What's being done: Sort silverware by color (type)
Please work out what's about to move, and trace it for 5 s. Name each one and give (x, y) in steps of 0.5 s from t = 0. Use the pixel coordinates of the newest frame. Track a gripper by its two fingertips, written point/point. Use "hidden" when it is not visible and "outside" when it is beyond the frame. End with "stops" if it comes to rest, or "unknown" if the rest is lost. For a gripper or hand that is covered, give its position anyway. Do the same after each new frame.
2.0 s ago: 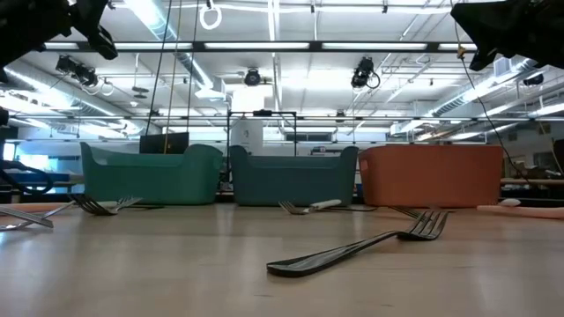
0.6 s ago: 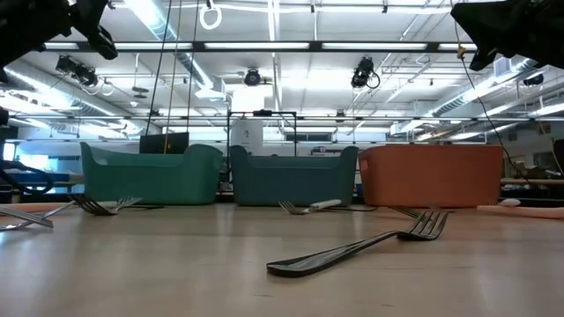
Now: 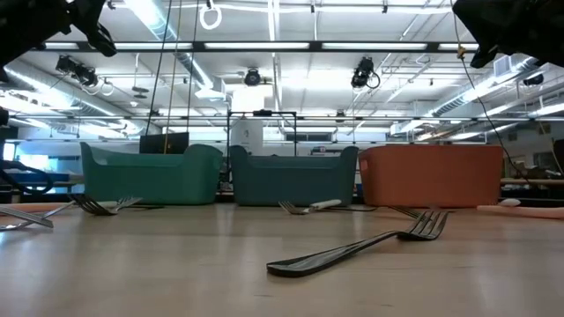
robot's left gripper: outside outside outside outside outside outside outside (133, 5)/outside (134, 4)/outside outside outside
robot's right gripper: (456, 4)/(454, 7) (457, 2)/(455, 5) (455, 6)/(453, 9) (446, 21)/(445, 25) (444, 27)/(443, 30) (435, 45)/(436, 51) (428, 52)/(434, 60) (426, 65)/(435, 76) (465, 119)/(480, 126) (479, 144)/(497, 146) (494, 159)/(513, 158)

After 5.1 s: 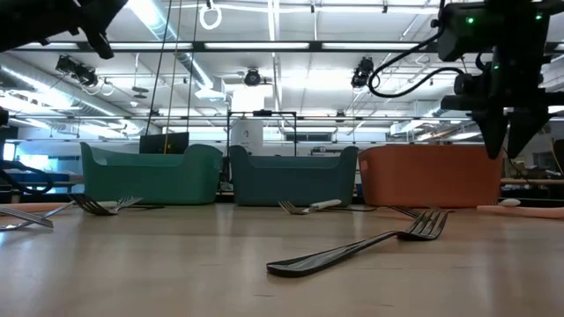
all-metal fork: (372, 210) (372, 210) (372, 210) (372, 210) (372, 210) (372, 210) (372, 210) (372, 210) (387, 209) (403, 209) (415, 202)
robot's left gripper: outside outside outside outside outside outside outside outside outside (138, 3)/outside (139, 4)/outside
robot's right gripper: (494, 159)/(513, 159) (488, 161)/(507, 161) (466, 181)/(478, 180) (394, 182)/(406, 188) (349, 186)/(360, 193) (353, 189)/(364, 196) (357, 198)/(368, 203) (365, 219)/(376, 218) (385, 217)/(392, 214) (395, 218)/(398, 217) (410, 205)/(411, 205)

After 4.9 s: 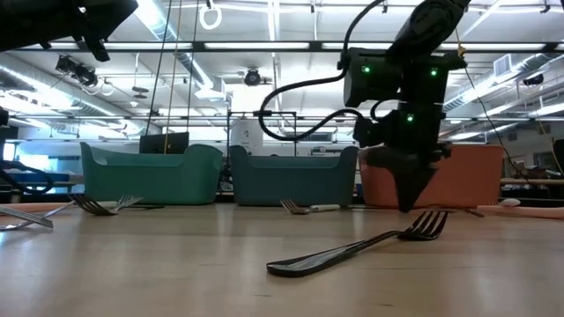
all-metal fork: (416, 210) (412, 171) (345, 117) (316, 129) hidden hidden hidden hidden hidden hidden hidden
robot's left gripper: (138, 3)/outside (140, 7)/outside (142, 17)/(140, 9) (142, 20)/(142, 13) (147, 33)/(146, 26) (148, 40)/(148, 33) (149, 43)/(149, 36) (149, 43)/(149, 36) (149, 43)/(149, 36) (149, 43)/(149, 36) (156, 51)/(156, 43)
robot's right gripper: (405, 210)/(405, 210) (406, 180)/(406, 180) (342, 114)/(342, 114) (302, 117)/(302, 117) (299, 129)/(302, 129) (306, 100)/(311, 99) (348, 68)/(353, 68) (402, 114)/(409, 116) (456, 150)/(464, 152) (450, 172)/(458, 174) (402, 154)/(408, 158)

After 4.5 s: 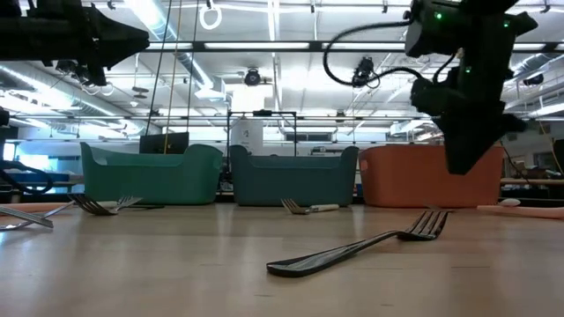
peach-handled fork: (502, 210) (502, 210) (502, 210) (502, 210) (502, 210) (502, 210) (499, 210) (482, 200) (418, 153) hidden hidden
robot's left gripper: (149, 43)/(149, 36) (156, 51)/(156, 43) (163, 52)/(163, 45) (164, 52)/(164, 45) (163, 48)/(163, 40) stops
robot's right gripper: (450, 172)/(458, 174) (402, 154)/(408, 158) (406, 161)/(412, 164) (424, 169)/(429, 170) (456, 192)/(465, 191) (467, 213)/(477, 211) (469, 217)/(472, 216) (440, 199)/(442, 199) (389, 149)/(390, 149) (389, 117)/(390, 116) (406, 130)/(409, 127)

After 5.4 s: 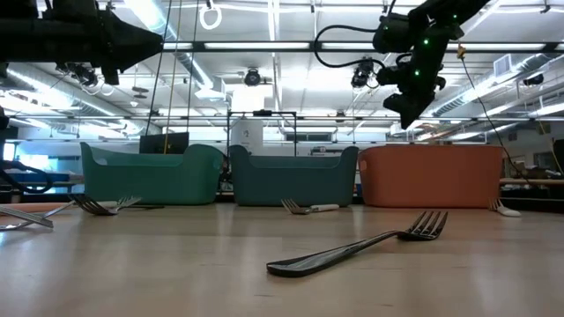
robot's left gripper: (163, 47)/(163, 40) (165, 55)/(164, 46) (169, 83)/(172, 76) (123, 150)/(131, 147) (109, 174)/(121, 171) (121, 176)/(133, 172) (122, 177)/(135, 172) (107, 182)/(122, 178) (110, 183)/(124, 179) (114, 202)/(129, 199) (102, 214)/(113, 213)
robot's right gripper: (404, 129)/(408, 126) (390, 126)/(394, 124) (383, 123)/(387, 121) (385, 127)/(390, 125) (397, 131)/(401, 130) (392, 129)/(396, 128) (401, 134)/(405, 132) (382, 128)/(386, 129) (378, 126)/(381, 126) stops

